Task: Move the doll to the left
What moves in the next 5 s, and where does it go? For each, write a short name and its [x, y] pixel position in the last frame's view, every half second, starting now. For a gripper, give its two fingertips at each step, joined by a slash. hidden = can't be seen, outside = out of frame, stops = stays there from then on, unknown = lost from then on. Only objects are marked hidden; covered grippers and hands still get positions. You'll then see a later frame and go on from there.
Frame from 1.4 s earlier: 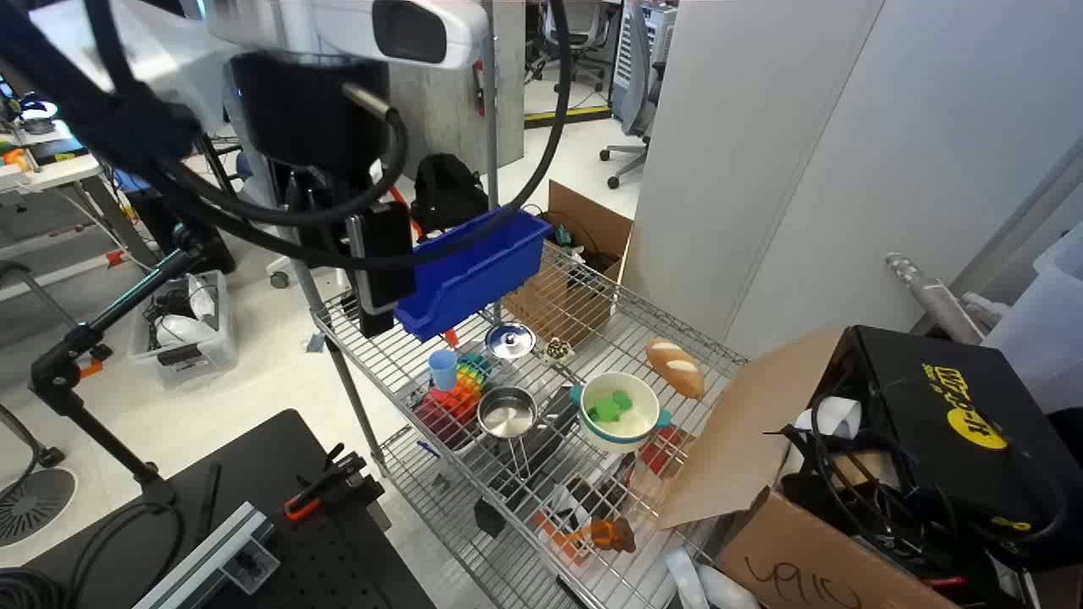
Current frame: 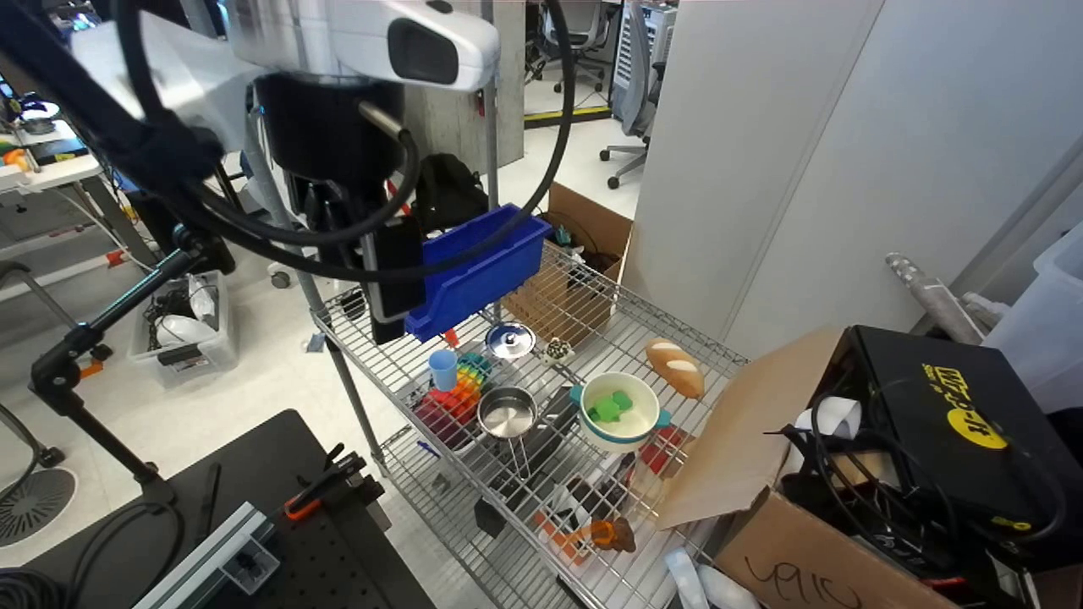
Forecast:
brown plush doll: [604, 535] [604, 535] [604, 535] [604, 535] [604, 535] [601, 527] [585, 489] [547, 451] [467, 412] [429, 399] [435, 413]
gripper: [392, 338]/[343, 276] [504, 397]/[467, 333] [581, 466]/[556, 400] [618, 531]/[603, 466] [635, 562]/[624, 503] [623, 544]/[620, 522] [625, 516]/[625, 513] [557, 436]/[555, 433] [450, 392]/[449, 389] [439, 386]/[438, 384] [444, 407]/[443, 404]

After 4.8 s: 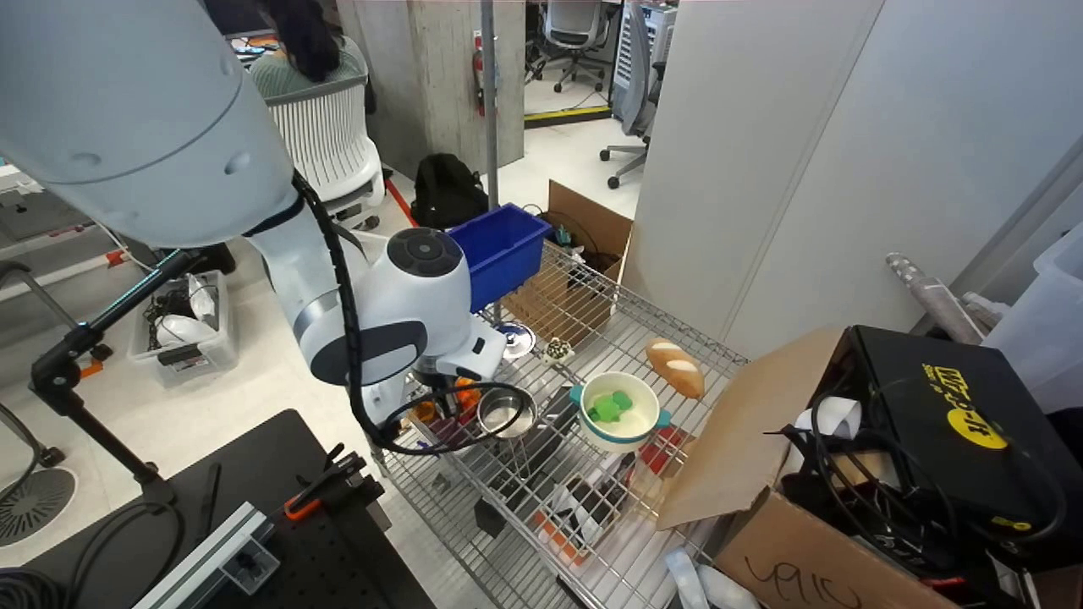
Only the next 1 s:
gripper: [442, 401]/[441, 398] [452, 412]/[447, 402] [443, 430]/[425, 395]

